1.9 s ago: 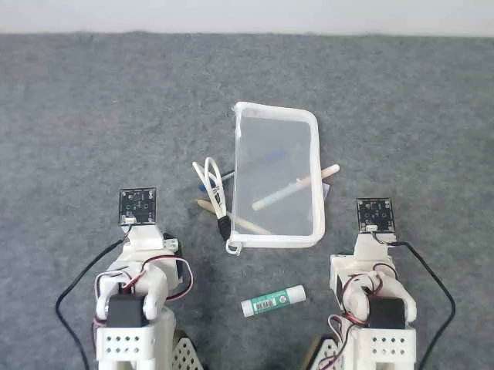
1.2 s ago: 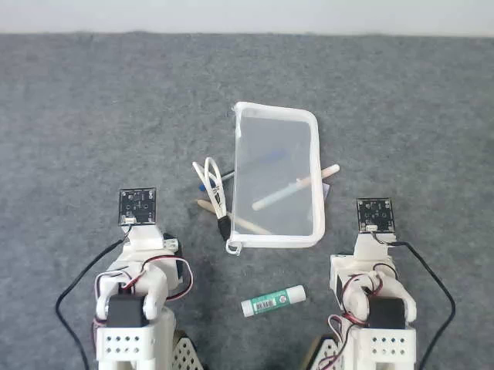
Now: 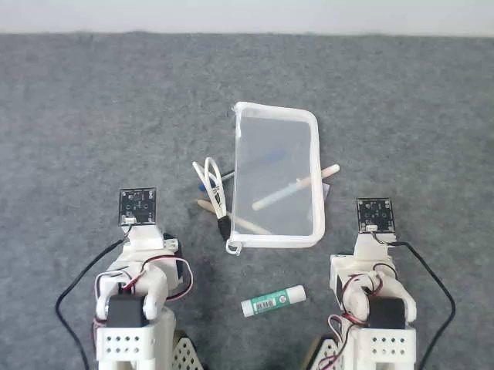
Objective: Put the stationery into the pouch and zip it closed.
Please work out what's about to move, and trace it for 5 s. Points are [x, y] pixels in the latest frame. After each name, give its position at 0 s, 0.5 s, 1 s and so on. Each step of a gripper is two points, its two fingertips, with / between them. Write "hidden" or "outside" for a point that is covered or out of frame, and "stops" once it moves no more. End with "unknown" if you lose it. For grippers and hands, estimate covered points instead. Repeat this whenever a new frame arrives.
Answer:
translucent white zipper pouch: [277, 177] [277, 177] [277, 177] [277, 177] [277, 177] [277, 177] [277, 177] [277, 177] [280, 160] [284, 139] [286, 123]
left gripper: [160, 235]/[166, 234] [160, 235]/[166, 234] [163, 235]/[169, 234] [167, 234]/[173, 234] [165, 230]/[171, 229] [163, 226]/[169, 225] [141, 224]/[147, 222] [122, 216]/[128, 214] stops
right gripper: [343, 254]/[350, 254] [343, 254]/[350, 254] [343, 254]/[350, 254] [343, 254]/[350, 254] [349, 252]/[355, 252] [359, 232]/[365, 231] [314, 219]/[320, 217] [275, 238]/[282, 235] [275, 225]/[282, 222] [283, 202]/[290, 199] [285, 185]/[293, 182]

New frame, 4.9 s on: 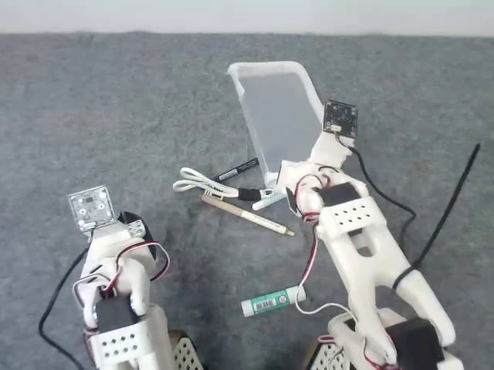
translucent white zipper pouch: [286, 123] [286, 123] [286, 123] [285, 123] [286, 123] [286, 121] [284, 119] [285, 122] [285, 127] [285, 134] [284, 132]
tan and white pen: [248, 215] [248, 215] [248, 215] [247, 217] [247, 219] [247, 221] [247, 225] [248, 238] stops
left gripper: [119, 214]/[125, 212] [119, 214]/[125, 212] [119, 214]/[125, 212] [119, 214]/[125, 212] [119, 214]/[125, 212] [119, 214]/[125, 212] [119, 214]/[125, 212] [119, 214]/[125, 212] [113, 207]/[119, 205] [106, 198]/[112, 196] [147, 189]/[185, 192]
right gripper: [289, 184]/[296, 181] [266, 189]/[281, 183] [243, 195]/[266, 185] [236, 197]/[266, 184] [239, 200]/[270, 186] [248, 202]/[274, 190] [260, 203]/[276, 194] [271, 205]/[280, 199] [273, 203]/[281, 197] [273, 200]/[281, 194] [266, 185]/[275, 181]

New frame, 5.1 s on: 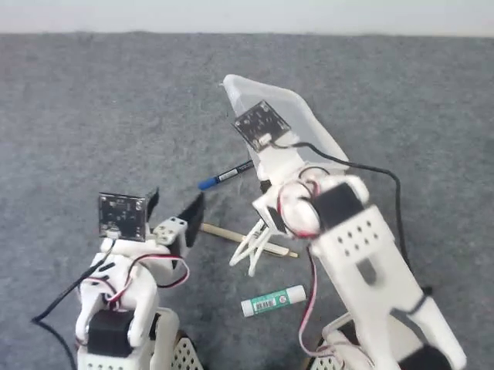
translucent white zipper pouch: [284, 132] [285, 140] [279, 146] [279, 152] [279, 158] [279, 162] [278, 163] [275, 163] [273, 162] [263, 158] [248, 160]
left gripper: [158, 187]/[204, 192] [198, 193]/[250, 211] [200, 193]/[252, 207] [200, 192]/[251, 206] [201, 190]/[250, 205] [203, 190]/[250, 209] [206, 192]/[249, 212] [210, 193]/[246, 207] [213, 193]/[242, 202] [212, 191]/[222, 196] [192, 186]/[196, 188]
right gripper: [265, 182]/[273, 177] [268, 192]/[276, 187] [254, 208]/[262, 203] [257, 215]/[265, 209] [259, 222]/[267, 216] [258, 229]/[266, 224] [256, 233]/[265, 227] [257, 231]/[265, 225] [257, 228]/[265, 222] [263, 227]/[272, 221] [284, 214]/[293, 208]

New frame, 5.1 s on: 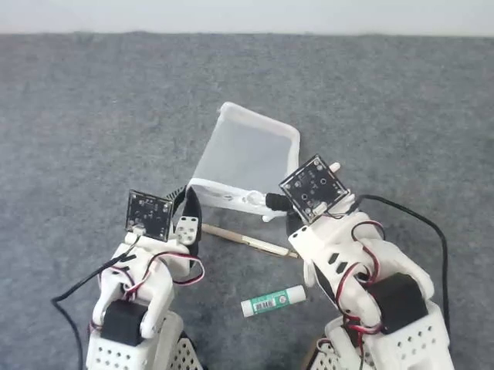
translucent white zipper pouch: [245, 160] [229, 160] [226, 160] [225, 160] [225, 159] [225, 158] [224, 157] [224, 155] stops
left gripper: [187, 185]/[191, 187] [164, 183]/[168, 183] [161, 182]/[166, 183] [161, 182]/[165, 183] [161, 182]/[165, 183] [161, 182]/[165, 183] [161, 182]/[165, 183] [161, 182]/[165, 183] [162, 182]/[167, 183] [165, 182]/[170, 183] [167, 182]/[171, 183]
right gripper: [289, 210]/[297, 205] [313, 192]/[321, 189] [280, 218]/[291, 211] [232, 251]/[258, 218] [208, 251]/[239, 213] [195, 243]/[227, 208] [193, 232]/[223, 206] [196, 222]/[213, 209] [210, 215]/[220, 208] [233, 210]/[242, 203] [255, 204]/[263, 197]

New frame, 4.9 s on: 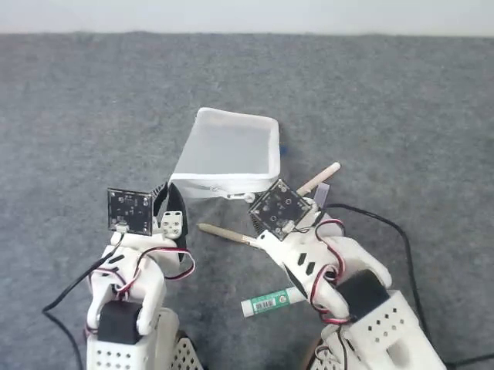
translucent white zipper pouch: [228, 154] [224, 153] [225, 153] [226, 155] [222, 152] [217, 154] [214, 157] stops
left gripper: [168, 182]/[172, 183] [163, 181]/[168, 182] [156, 181]/[174, 181] [155, 181]/[188, 182] [159, 182]/[180, 182] [150, 182]/[162, 182] [134, 182]/[148, 180] [127, 182]/[151, 177] stops
right gripper: [251, 206]/[259, 200] [271, 194]/[278, 188] [283, 191]/[291, 183] [277, 201]/[286, 194] [278, 206]/[286, 201] [263, 217]/[273, 206] [239, 231]/[254, 211] [226, 246]/[247, 222] [228, 255]/[251, 232] [232, 255]/[250, 237] [235, 252]/[245, 242]

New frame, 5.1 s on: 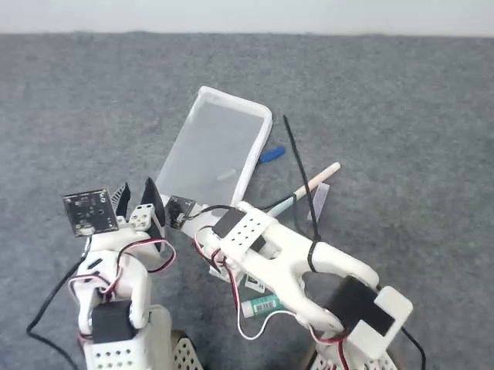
translucent white zipper pouch: [214, 157] [220, 150] [225, 144] [232, 145] [233, 157] [237, 168] [233, 172] [227, 174] [225, 175] [218, 174] [211, 174]
left gripper: [127, 182]/[149, 177] [127, 183]/[155, 177] [127, 184]/[162, 177] [141, 183]/[178, 179] [148, 182]/[193, 179] [152, 180]/[194, 181] [156, 180]/[188, 184] [158, 182]/[184, 186] [160, 183]/[186, 189] [158, 184]/[173, 190] [154, 184]/[161, 188]
right gripper: [235, 251]/[244, 243] [240, 228]/[248, 221] [245, 205]/[253, 199] [256, 206]/[264, 201] [259, 223]/[268, 215] [265, 231]/[275, 222] [271, 232]/[282, 223] [277, 228]/[288, 218] [279, 226]/[290, 216] [279, 226]/[290, 216] [286, 219]/[297, 210]

